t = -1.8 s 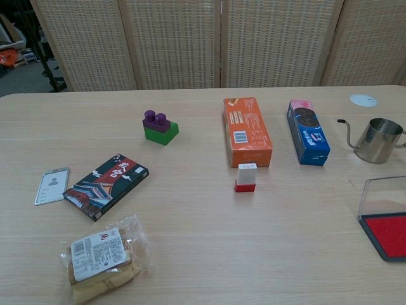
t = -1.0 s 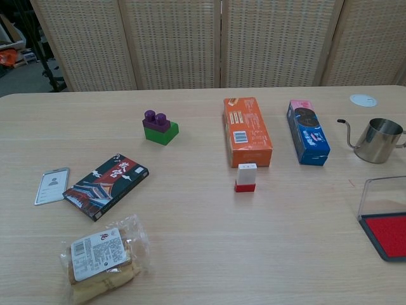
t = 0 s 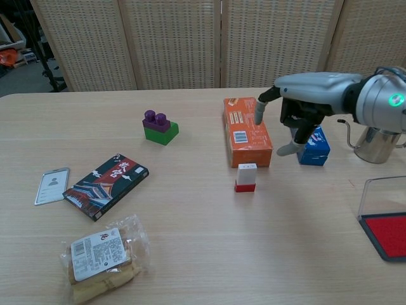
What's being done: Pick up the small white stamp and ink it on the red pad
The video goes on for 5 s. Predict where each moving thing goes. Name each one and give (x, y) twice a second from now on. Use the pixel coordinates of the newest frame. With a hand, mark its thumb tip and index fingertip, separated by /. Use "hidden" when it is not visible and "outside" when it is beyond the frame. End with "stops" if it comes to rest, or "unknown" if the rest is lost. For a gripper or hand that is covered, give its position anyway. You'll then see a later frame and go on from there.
small white stamp with red base: (246, 178) (246, 178) (246, 178) (246, 178) (246, 178) (247, 179) (246, 162) (312, 139) (376, 162) (401, 202) (402, 220)
robot hand: (278, 152)/(258, 123) (253, 170)/(243, 147) (250, 172)/(240, 152) (246, 177)/(235, 160) (243, 177)/(234, 166) (245, 178)/(239, 170) (246, 159)/(237, 154) (312, 137)/(303, 131) (379, 159)/(372, 152) (405, 199)/(400, 191) (405, 217)/(399, 209)

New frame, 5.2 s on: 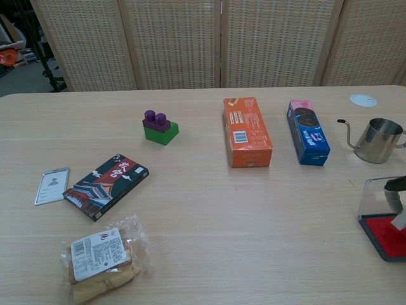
small white stamp with red base: (402, 223) (402, 226) (404, 226) (404, 227) (404, 226) (405, 228) (401, 219) (354, 215) (324, 222) (325, 231) (327, 234)
robot hand: (405, 220)/(400, 212) (405, 224)/(400, 216) (405, 225)/(402, 218) (405, 226)/(400, 219) (405, 226)/(401, 220) (405, 227)/(403, 221) (405, 218)/(399, 211) (360, 216)/(350, 209) (327, 223)/(318, 217) (328, 233)/(319, 226) (331, 236)/(322, 229)

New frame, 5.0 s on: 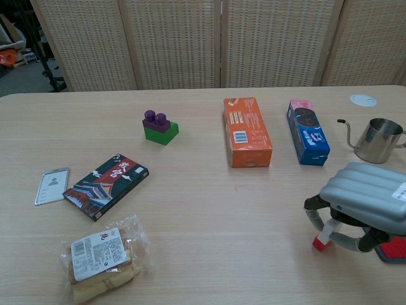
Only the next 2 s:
small white stamp with red base: (327, 234) (332, 234) (328, 229) (324, 227) (321, 227)
robot hand: (331, 236)/(322, 229) (338, 245)/(329, 233) (336, 233)/(327, 221) (328, 227)/(321, 215) (320, 218)/(313, 205)

